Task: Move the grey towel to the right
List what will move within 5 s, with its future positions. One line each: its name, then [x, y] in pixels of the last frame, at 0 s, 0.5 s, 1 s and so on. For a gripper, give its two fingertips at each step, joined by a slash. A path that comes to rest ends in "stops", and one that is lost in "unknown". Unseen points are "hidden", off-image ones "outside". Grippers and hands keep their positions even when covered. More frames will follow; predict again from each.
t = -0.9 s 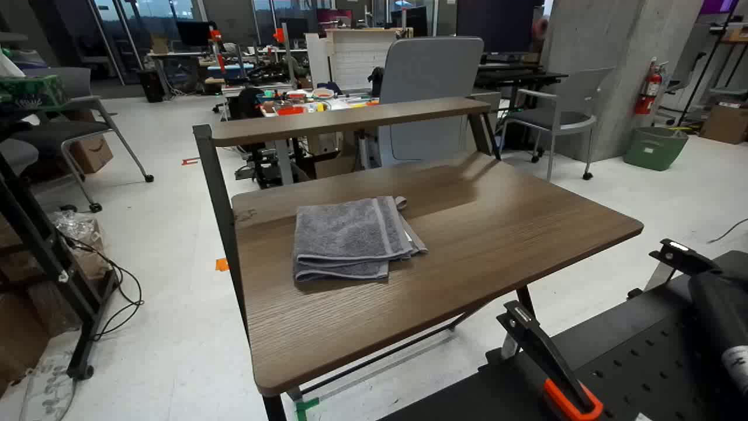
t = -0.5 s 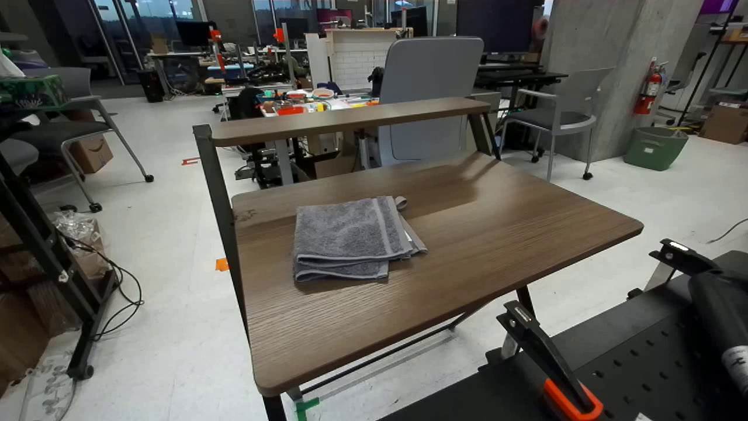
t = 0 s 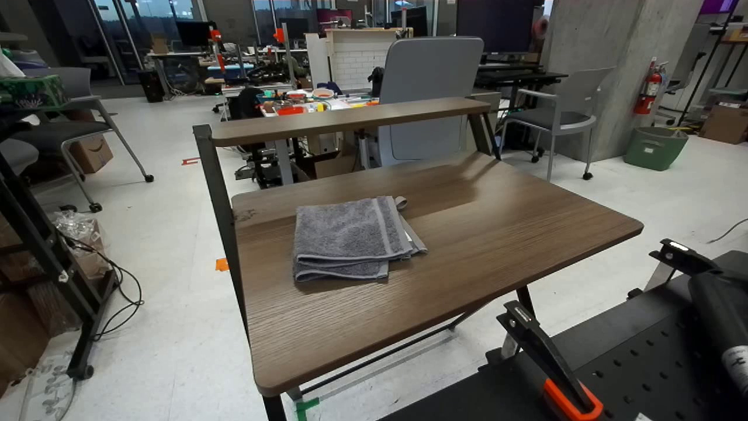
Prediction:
robot gripper: outside outside outside outside outside outside outside outside [334, 85]/[428, 83] [327, 133]/[403, 139] [318, 189]/[374, 203]

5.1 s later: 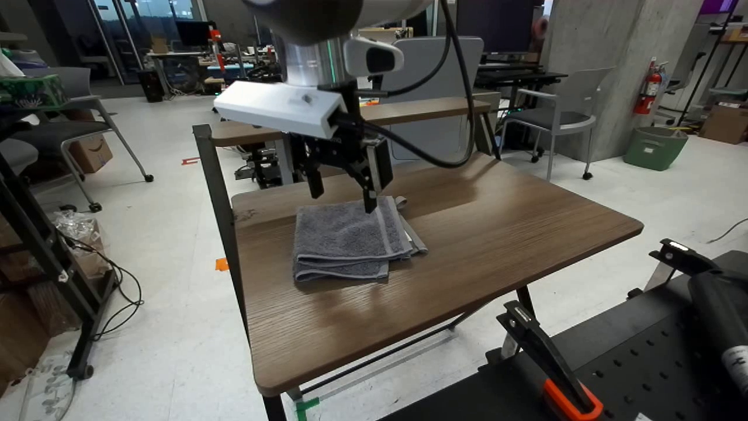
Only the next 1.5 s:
grey towel: [354, 239] [367, 232] [380, 226] [441, 209]
robot gripper: [317, 196]/[370, 212] [339, 203]/[387, 219] [361, 210]/[404, 227] [425, 196]/[462, 213]

